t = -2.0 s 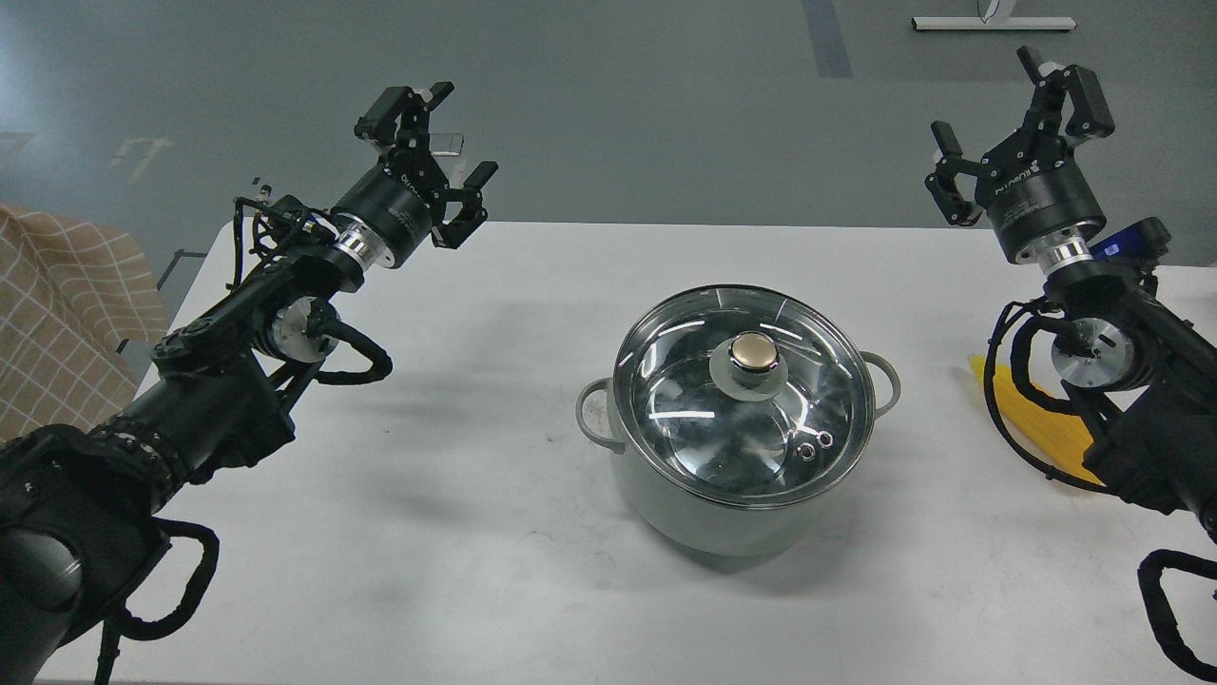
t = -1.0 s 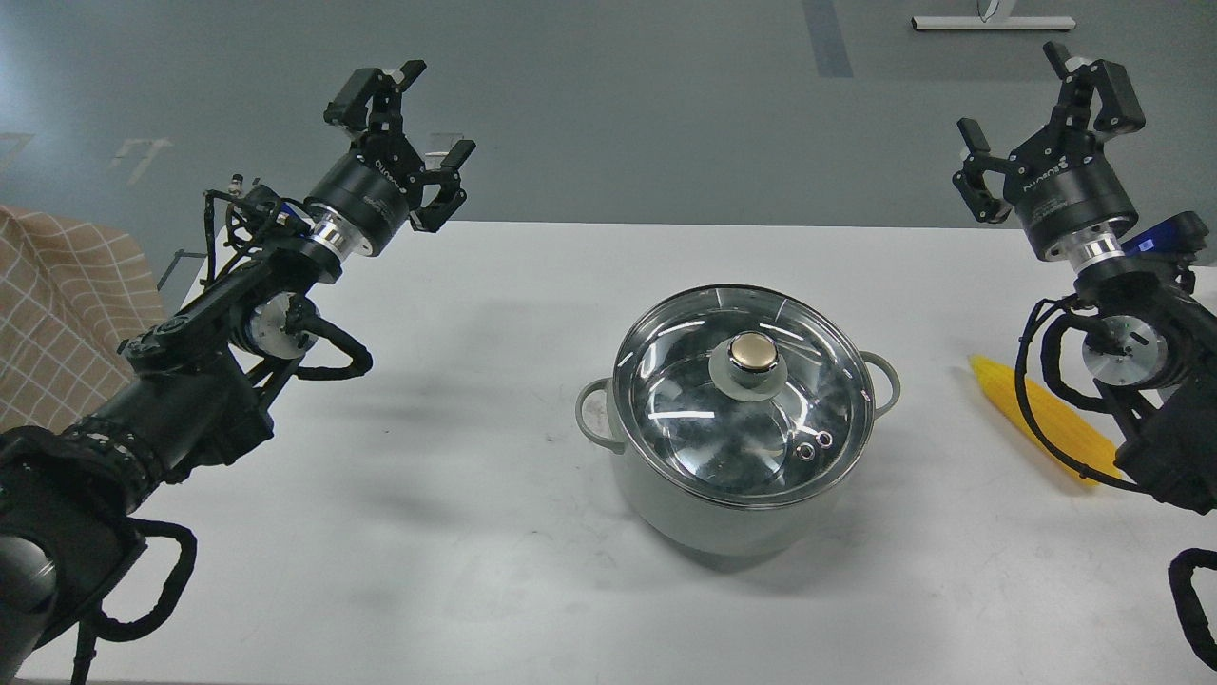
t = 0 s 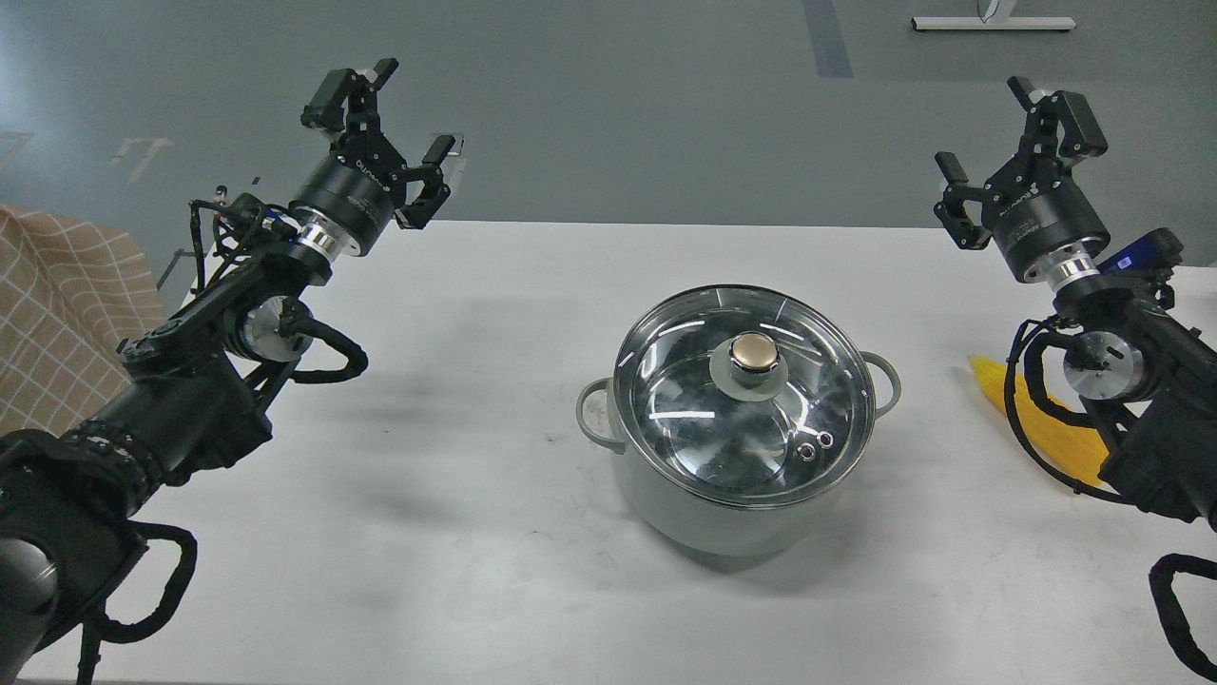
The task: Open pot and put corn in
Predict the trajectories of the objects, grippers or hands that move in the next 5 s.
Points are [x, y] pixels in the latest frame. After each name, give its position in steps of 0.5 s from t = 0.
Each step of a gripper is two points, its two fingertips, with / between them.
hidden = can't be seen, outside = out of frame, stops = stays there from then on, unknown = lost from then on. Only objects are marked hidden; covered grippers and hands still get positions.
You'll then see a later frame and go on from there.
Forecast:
glass pot lid with brass knob: [743, 396] [743, 396] [743, 396] [743, 396] [743, 396] [743, 396] [743, 396] [694, 355] [594, 285] [423, 293] [336, 388]
robot's left gripper: [389, 69]/[444, 138] outside/[561, 7] [751, 228]/[703, 169] [778, 364]/[744, 283] [767, 383]/[732, 310] [766, 381]/[736, 321] [763, 375]/[741, 333] [775, 357]/[770, 347] [662, 274]/[657, 263] [421, 260]/[413, 250] [339, 356]/[330, 348]
robot's right gripper: [1008, 86]/[940, 155] [1014, 84]/[946, 154] [1023, 89]/[955, 159] [1011, 103]/[947, 172] [1010, 107]/[947, 175] [1010, 113]/[946, 181] [1008, 116]/[945, 183] [1007, 117]/[944, 184] [1009, 119]/[946, 186] [1006, 122]/[944, 190] [1003, 137]/[942, 203]

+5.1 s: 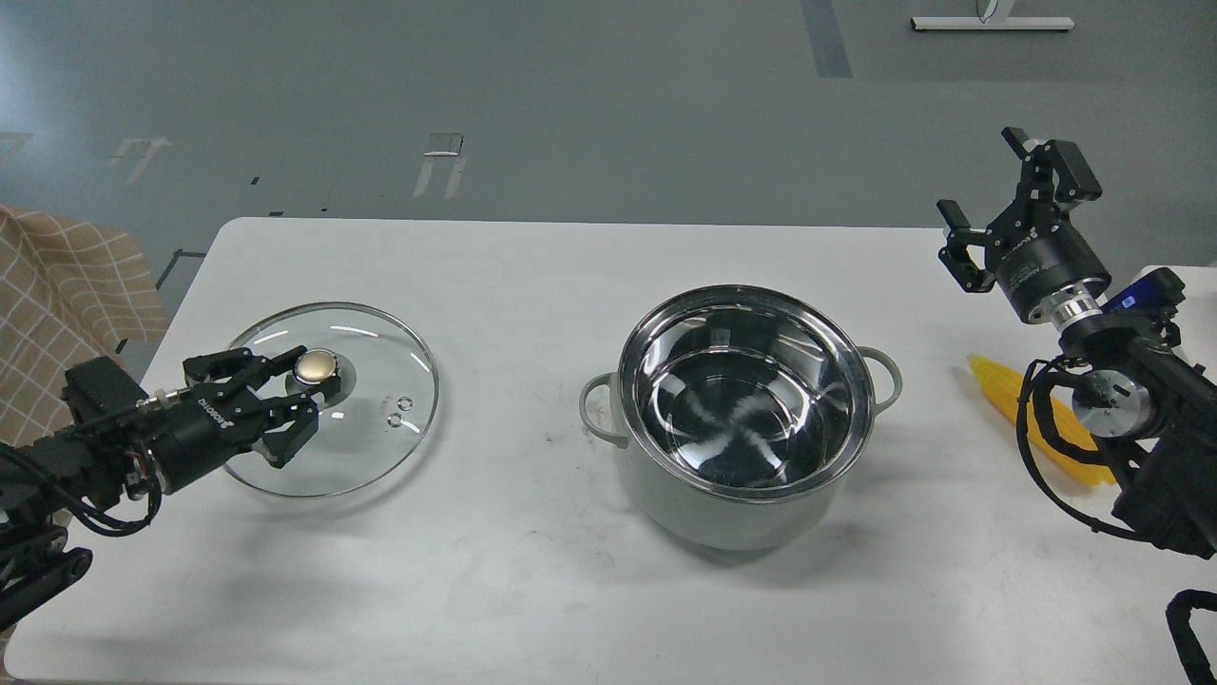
glass pot lid with brass knob: [327, 400] [342, 415] stops
yellow corn cob: [1048, 421] [1048, 421] [1048, 421] [1048, 421] [1048, 421] [1048, 421] [1048, 421] [1048, 421] [1039, 368] [964, 265] [815, 280]
robot's left gripper: [334, 365]/[324, 357] [343, 390]/[331, 382] [357, 405]/[319, 379] [344, 347]/[291, 320] [303, 87]/[269, 111] [352, 32]/[391, 112] [376, 32]/[422, 115] [365, 34]/[415, 116] stops
robot's right gripper: [1002, 137]/[941, 203] [1002, 140]/[941, 206] [1002, 147]/[942, 212] [1011, 141]/[950, 208] [1001, 116]/[993, 184] [982, 320]/[1043, 319] [1055, 399]/[1128, 377] [1027, 428]/[1061, 414] [1024, 418]/[1024, 418] [962, 235]/[963, 235] [803, 298]/[804, 297]

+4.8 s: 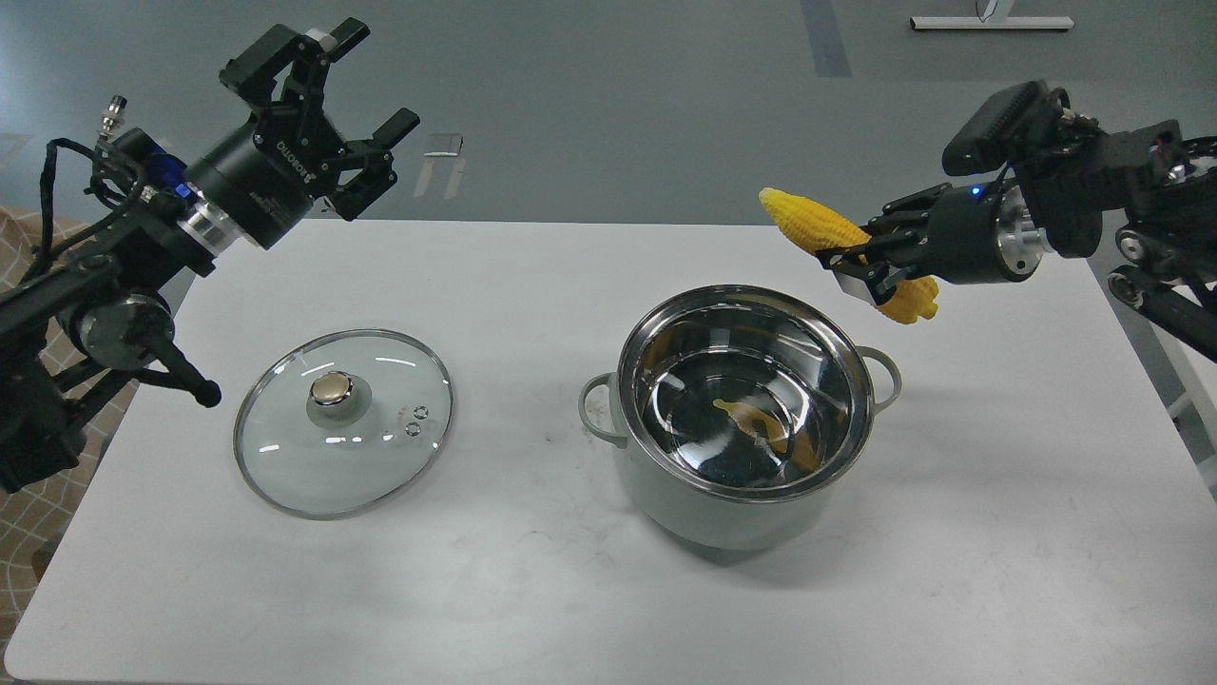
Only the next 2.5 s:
yellow corn cob: [850, 255] [752, 327] [745, 363] [747, 375] [744, 408] [747, 409]
robot's right gripper: [833, 262]/[834, 262] [731, 337]/[733, 335] [727, 378]/[733, 368] [725, 402]/[746, 365] [721, 406]/[749, 356] [720, 134]/[779, 121]

